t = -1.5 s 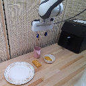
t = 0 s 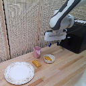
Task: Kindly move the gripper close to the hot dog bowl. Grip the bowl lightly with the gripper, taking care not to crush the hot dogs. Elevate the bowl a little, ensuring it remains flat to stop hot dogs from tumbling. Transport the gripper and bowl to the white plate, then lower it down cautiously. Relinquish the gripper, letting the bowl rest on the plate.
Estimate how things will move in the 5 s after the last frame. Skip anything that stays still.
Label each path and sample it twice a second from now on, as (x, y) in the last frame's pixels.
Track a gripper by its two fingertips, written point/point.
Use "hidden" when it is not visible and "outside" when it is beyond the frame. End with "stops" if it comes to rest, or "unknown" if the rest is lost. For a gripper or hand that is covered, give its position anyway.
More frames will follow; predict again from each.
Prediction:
small white bowl: (49, 59) (49, 59) (49, 59) (49, 59) (50, 59) (51, 58) (51, 58) (51, 51) (50, 44) (42, 44) (32, 51)
yellow hot dog: (48, 59) (48, 59) (48, 59) (48, 59) (49, 58) (50, 58) (50, 57) (50, 51) (48, 43) (41, 43) (31, 50)
gripper: (58, 45)/(51, 46) (60, 50)/(53, 51) (60, 53)/(53, 54) (60, 57)/(53, 58) (60, 58)/(54, 59) (57, 58)/(56, 58) (57, 57)/(56, 57) (57, 50)/(57, 50) (55, 43)/(55, 43) (48, 43)/(47, 43) (38, 49)/(37, 49)

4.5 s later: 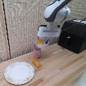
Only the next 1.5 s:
small white bowl: (42, 44) (32, 51) (24, 59) (21, 63)
yellow hot dog: (41, 43) (31, 50) (22, 58) (20, 62)
gripper: (48, 43)/(47, 43) (38, 49)/(37, 49) (29, 57)/(29, 57) (25, 63)/(25, 63)

